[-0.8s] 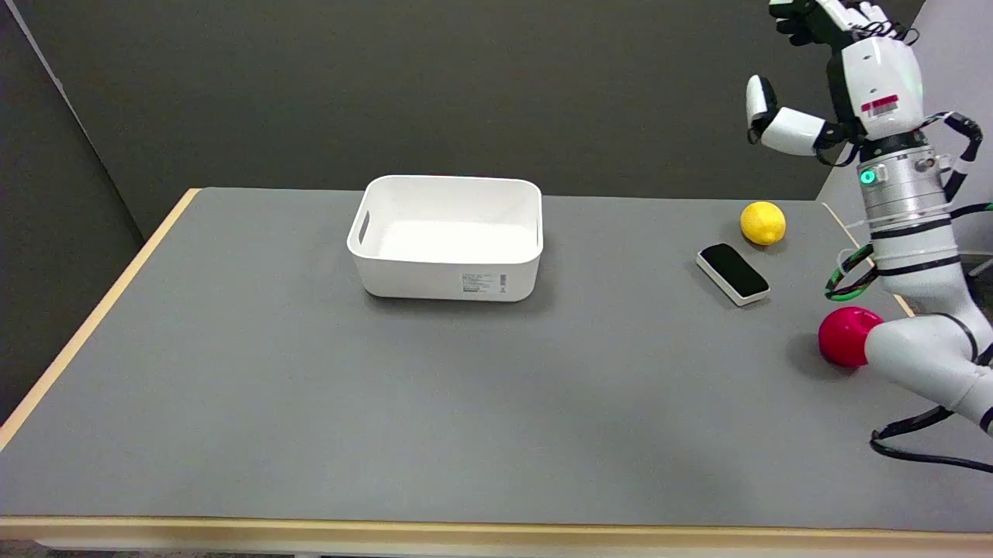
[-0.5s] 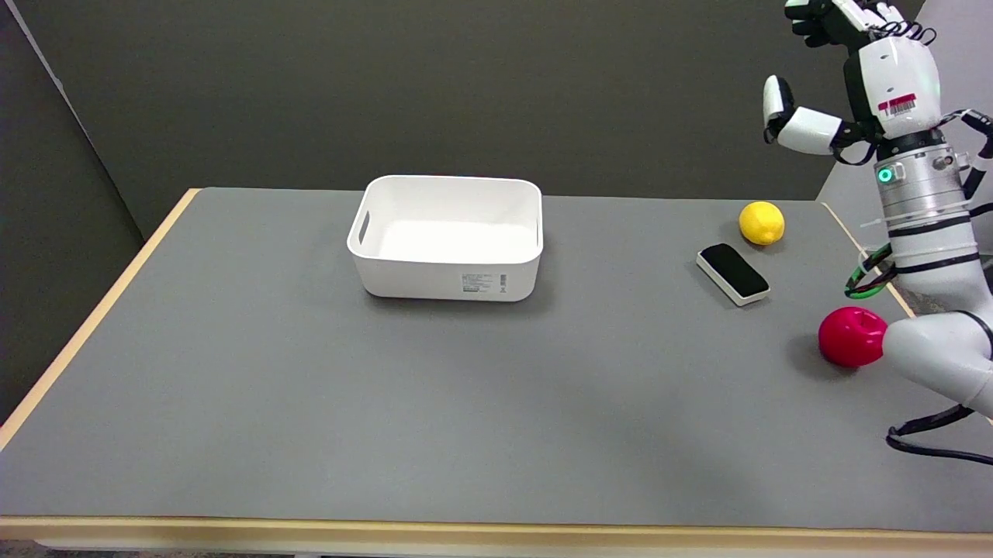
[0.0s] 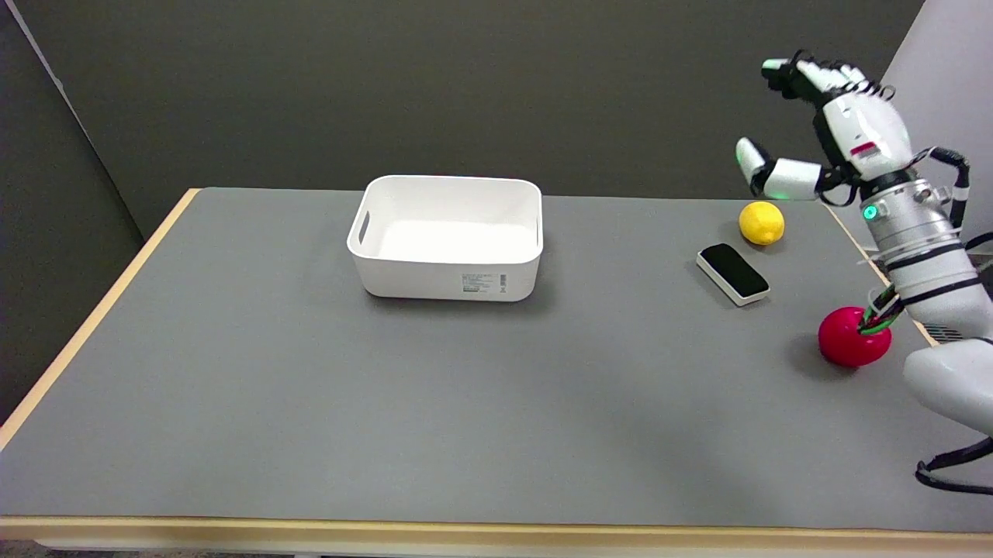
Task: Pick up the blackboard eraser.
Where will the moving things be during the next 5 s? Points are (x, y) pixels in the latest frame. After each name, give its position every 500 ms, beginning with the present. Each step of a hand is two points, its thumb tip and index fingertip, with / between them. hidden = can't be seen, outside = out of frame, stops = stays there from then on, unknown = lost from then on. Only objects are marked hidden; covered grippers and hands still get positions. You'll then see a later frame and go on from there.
white five-fingered robot hand: (742, 141)/(763, 65) (722, 184)/(757, 113) (705, 199)/(758, 141) (688, 214)/(759, 168) (676, 223)/(757, 188) (671, 239)/(761, 209) (676, 259)/(767, 232) (687, 268)/(774, 242) (694, 266)/(777, 239) (698, 266)/(771, 239) (704, 268)/(760, 243)

